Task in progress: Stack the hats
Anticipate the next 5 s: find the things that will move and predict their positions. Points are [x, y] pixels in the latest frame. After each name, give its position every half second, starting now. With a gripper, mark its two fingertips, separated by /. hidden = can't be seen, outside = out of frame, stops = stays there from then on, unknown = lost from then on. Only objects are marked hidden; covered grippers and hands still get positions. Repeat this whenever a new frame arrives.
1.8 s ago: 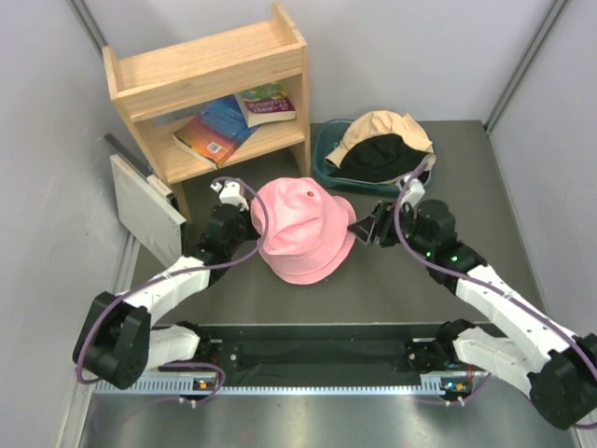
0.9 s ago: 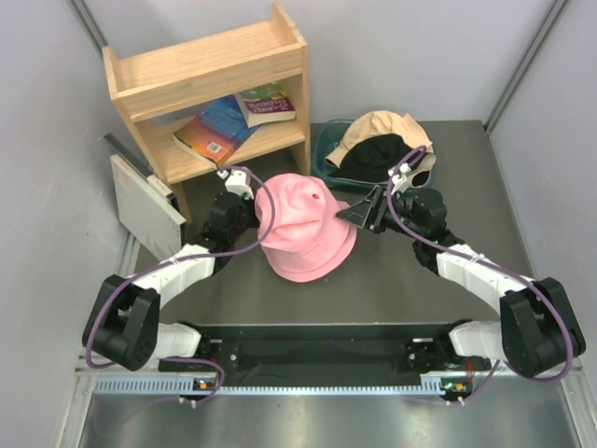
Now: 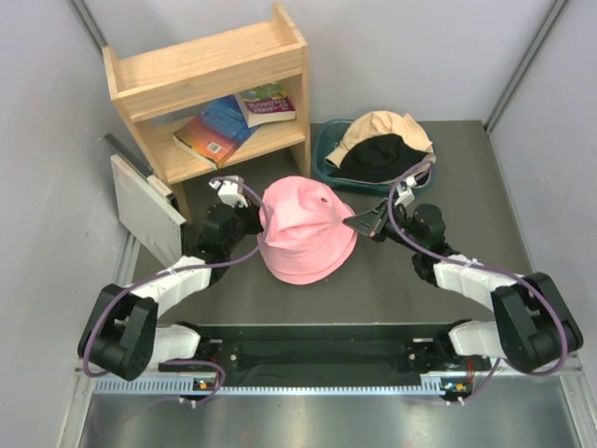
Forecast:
robot's left gripper: [265, 209]/[265, 209] [236, 210]/[257, 206] [252, 240]/[266, 238] [259, 243]/[261, 242] [259, 242]/[259, 242] [263, 243]/[263, 243] [271, 218]/[271, 218] [278, 205]/[278, 205] [279, 202]/[279, 202] [278, 200]/[278, 200] [273, 201]/[273, 201]
robot's right gripper: [345, 220]/[345, 220] [349, 225]/[349, 225] [345, 219]/[345, 219] [345, 219]/[345, 219] [346, 220]/[346, 220] [349, 221]/[349, 221] [352, 226]/[366, 228] [348, 196]/[360, 197] [340, 206]/[342, 206] [352, 202]/[354, 201] [349, 219]/[359, 220]

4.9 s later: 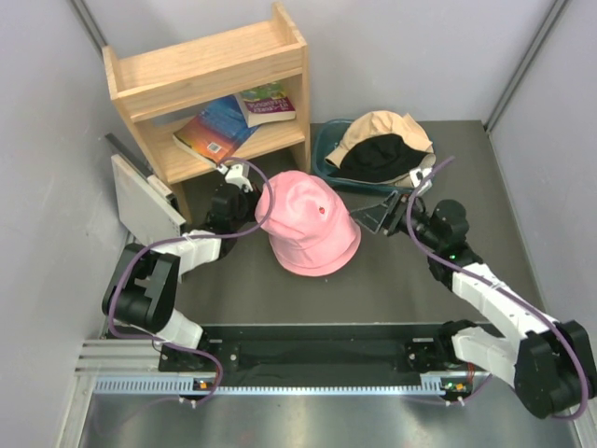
pink bucket hat with strawberry: [307, 219] [307, 219] [306, 219] [304, 218] [304, 216] [304, 217] [307, 224] [310, 231] stops
robot's left gripper: [273, 201]/[273, 201] [273, 201]/[273, 201] [273, 201]/[273, 201] [272, 205]/[272, 205] [273, 205]/[273, 205] [273, 206]/[273, 206] [270, 207]/[270, 207] [270, 212]/[270, 212] [251, 213]/[268, 209] [227, 207]/[257, 202] [219, 214]/[250, 211]
robot's right gripper: [350, 212]/[360, 211] [351, 222]/[359, 226] [348, 225]/[351, 232] [349, 213]/[347, 221] [341, 197]/[340, 205] [332, 189]/[333, 193] [344, 209]/[344, 209] [347, 225]/[347, 225] [355, 224]/[371, 228] [376, 179]/[406, 181] [385, 153]/[415, 158]

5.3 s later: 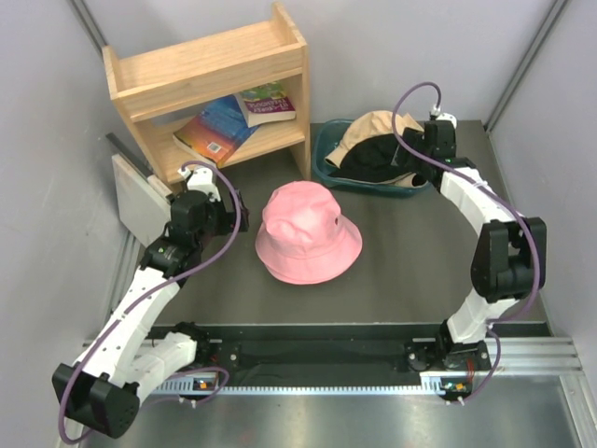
black smiley bucket hat: [380, 159] [379, 158] [378, 150] [381, 124] [368, 144] [363, 158] [365, 169] [355, 175] [355, 184] [348, 186] [356, 176]
robot's left gripper: [214, 213]/[247, 211] [209, 213]/[242, 210] [208, 213]/[241, 211] [262, 176]/[292, 184] [338, 153]/[367, 170] [355, 149]/[375, 158] [341, 151]/[341, 151] [332, 157]/[332, 157] [326, 176]/[326, 176] [326, 188]/[326, 188] [308, 159]/[308, 159]
robot's right gripper: [395, 159]/[422, 166] [398, 153]/[422, 162] [397, 142]/[397, 142] [377, 96]/[377, 96] [361, 115]/[361, 115] [358, 127]/[358, 127] [361, 128]/[389, 130] [355, 172]/[369, 176] [360, 149]/[365, 161] [365, 155]/[368, 167] [361, 130]/[361, 130]

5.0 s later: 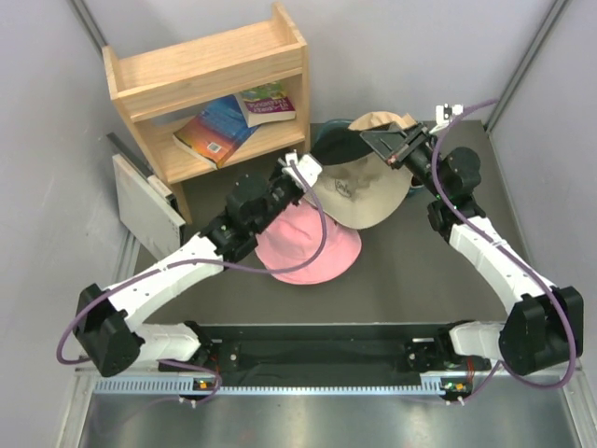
black smiley bucket hat: [358, 178] [316, 137] [294, 162] [307, 185] [310, 194] [310, 194] [312, 193] [318, 186] [303, 198] [301, 210] [300, 217]
robot's left gripper: [309, 162]/[309, 162] [270, 122]/[270, 122] [241, 165]/[261, 172] [239, 205]/[260, 204] [252, 214]/[264, 207] [267, 207]/[275, 202] [273, 198]/[273, 198] [285, 160]/[285, 160] [261, 206]/[261, 206] [259, 233]/[259, 233] [259, 235]/[259, 235]
robot's right gripper: [362, 133]/[362, 133] [316, 110]/[316, 110] [300, 175]/[300, 175] [325, 210]/[325, 210] [327, 226]/[327, 226] [326, 227]/[326, 227] [326, 228]/[326, 228] [334, 216]/[334, 216] [327, 228]/[327, 228] [328, 248]/[335, 244] [350, 214]/[363, 208]

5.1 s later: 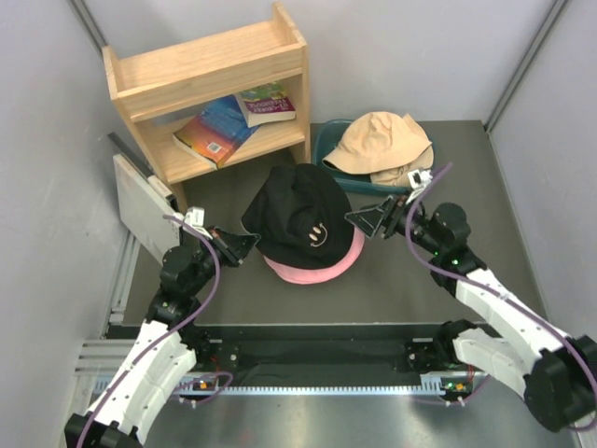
black smiley bucket hat: [299, 217] [299, 218] [299, 218] [304, 222] [310, 225] [310, 223] [310, 224] [310, 224] [310, 224] [311, 225] [313, 228]
robot's left gripper: [259, 235]/[259, 235] [259, 235]/[259, 235] [262, 237]/[262, 237] [269, 236]/[269, 236] [272, 240]/[272, 240] [280, 207]/[280, 207] [254, 192]/[275, 186] [251, 227]/[268, 219] [257, 238]/[272, 228] [260, 239]/[275, 230] [263, 242]/[279, 234]
robot's right gripper: [347, 214]/[360, 208] [331, 198]/[339, 193] [332, 198]/[332, 198] [340, 204]/[340, 204] [348, 215]/[348, 215] [337, 243]/[337, 243] [363, 229]/[374, 229] [353, 226]/[363, 227] [348, 224]/[352, 225] [349, 227]/[349, 227] [352, 238]/[352, 238]

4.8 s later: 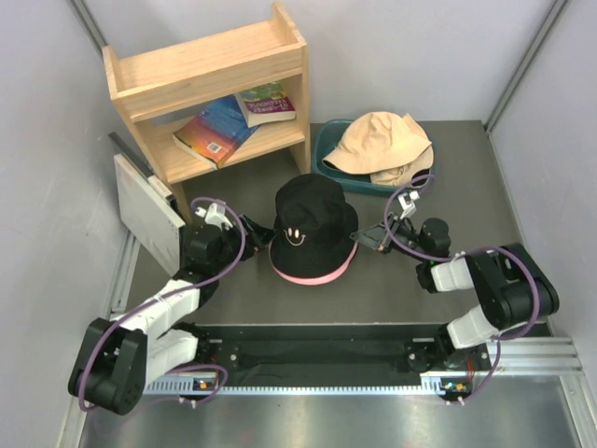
beige bucket hat: [377, 144] [377, 144] [377, 144] [377, 144] [377, 144] [376, 145] [363, 137] [350, 129] [331, 160] [320, 198] [316, 209]
robot's left gripper: [262, 240]/[277, 231] [258, 243]/[276, 235] [236, 213]/[265, 208] [224, 212]/[256, 212] [215, 214]/[248, 215] [211, 214]/[244, 215] [209, 208]/[243, 210] [212, 196]/[245, 194] [202, 187]/[235, 184] [208, 192]/[240, 189] [235, 207]/[260, 204]
robot's right gripper: [351, 234]/[351, 234] [353, 242]/[354, 243] [367, 219]/[389, 219] [384, 156]/[415, 157] [369, 126]/[397, 127] [388, 129]/[391, 130] [391, 111]/[391, 111] [397, 69]/[397, 69] [327, 146]/[327, 146] [332, 174]/[332, 174] [351, 191]/[351, 191]

